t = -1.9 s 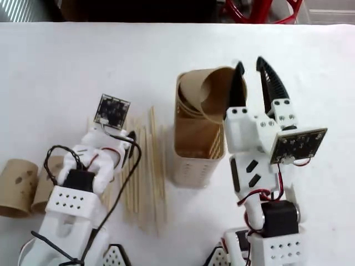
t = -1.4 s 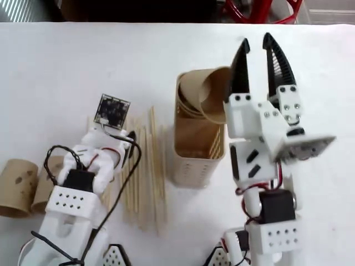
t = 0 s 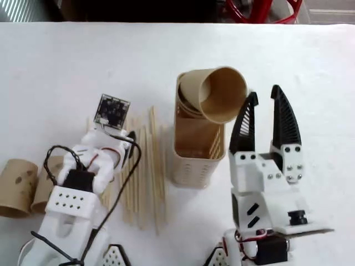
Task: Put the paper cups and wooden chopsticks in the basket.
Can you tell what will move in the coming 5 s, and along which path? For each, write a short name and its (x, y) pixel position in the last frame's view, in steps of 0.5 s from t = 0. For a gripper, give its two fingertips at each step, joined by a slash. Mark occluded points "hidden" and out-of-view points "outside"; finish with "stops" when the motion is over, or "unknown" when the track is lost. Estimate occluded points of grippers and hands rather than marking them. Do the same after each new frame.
brown paper cup: (213, 93) (213, 93) (212, 93) (215, 93) (202, 93) (211, 95) (199, 95) (197, 95) (200, 96) stops
beige plastic basket: (198, 132) (198, 132) (198, 132) (203, 132) (199, 132) (205, 131) (196, 132) (195, 132) (197, 132) stops
left gripper: (120, 131)/(131, 133) (120, 131)/(131, 133) (120, 131)/(131, 133) (120, 131)/(131, 133) (120, 131)/(131, 133) (120, 131)/(131, 133) (120, 132)/(131, 134) (104, 125)/(116, 127) (58, 130)/(72, 128) (28, 171)/(41, 168) (20, 200)/(33, 194)
right gripper: (254, 93)/(276, 85) (225, 60)/(234, 57) (213, 34)/(218, 33) (210, 45)/(214, 44) (221, 54)/(225, 54) (215, 86)/(219, 85) (245, 142)/(248, 142) (255, 161)/(258, 161) (258, 178)/(262, 179) (260, 185)/(263, 186) (260, 185)/(263, 186)

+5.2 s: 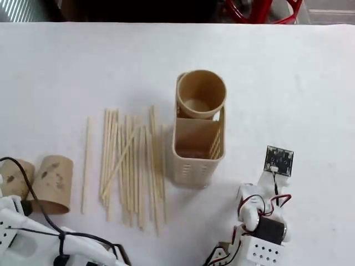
printed brown paper cup: (52, 185) (51, 179) (55, 175) (33, 167) (30, 139) (62, 111) (60, 125) (54, 130) (47, 134) stops
printed brown paper cup: (12, 187) (8, 178) (12, 174) hidden hidden hidden (1, 143) hidden hidden hidden (2, 149)
left gripper: (20, 202)/(34, 194) (27, 190)/(40, 183) (37, 181)/(45, 178) (22, 176)/(27, 174) (16, 150)/(20, 147) (40, 116)/(44, 115) (42, 117)/(46, 116) (38, 125)/(43, 123) (34, 132)/(40, 130) outside outside

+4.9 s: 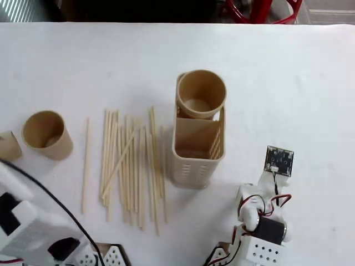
printed brown paper cup: (2, 149) (2, 150) (2, 145) (2, 144) (2, 143) (2, 143) (3, 155) (5, 118) (5, 114) stops
left gripper: outside outside outside outside outside outside outside outside outside (30, 135)/(47, 133) (63, 136)/(78, 137)

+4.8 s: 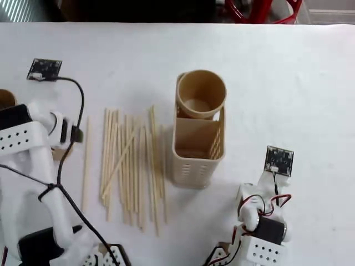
printed brown paper cup: (48, 135) (48, 135) (77, 119) (125, 92) (173, 65) (186, 74) (192, 89) (193, 87) (192, 88) (194, 85) (196, 82)
left gripper: (64, 135)/(82, 136) (60, 137)/(72, 139) (85, 124)/(94, 126) (130, 100)/(137, 102) (174, 76)/(179, 79) (189, 84)/(193, 87) (194, 96)/(198, 100) (195, 95)/(200, 99) (194, 94)/(206, 105) (193, 82)/(206, 92) (193, 69)/(205, 79)

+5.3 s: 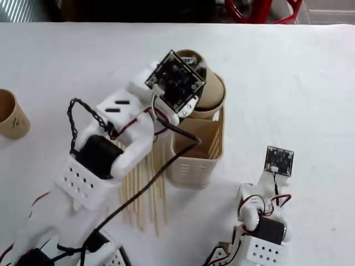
printed brown paper cup: (197, 80) (203, 90) (201, 93) stops
printed brown paper cup: (7, 113) (7, 113) (7, 113) (7, 113) (7, 113) hidden hidden hidden hidden (155, 63) (190, 69)
left gripper: (193, 62)/(204, 71) (202, 88)/(212, 98) (160, 52)/(171, 60) (97, 78)/(108, 81) (35, 104)/(44, 101) (12, 110)/(19, 106) (14, 103)/(20, 101) (29, 96)/(33, 95) (91, 86)/(96, 86) (153, 75)/(158, 78) (191, 84)/(195, 88)

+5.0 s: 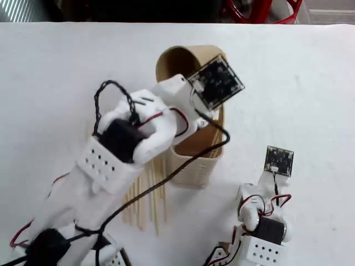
printed brown paper cup: (190, 69) (182, 73) (186, 81) (196, 86) (201, 91) stops
left gripper: (191, 84)/(195, 88) (185, 85)/(189, 89) (181, 93)/(190, 101) (183, 91)/(199, 105) (187, 88)/(201, 101) (182, 74)/(196, 86) (167, 67)/(181, 77) (145, 103)/(159, 112) (123, 140)/(138, 147) (119, 147)/(130, 152) (120, 148)/(126, 151)

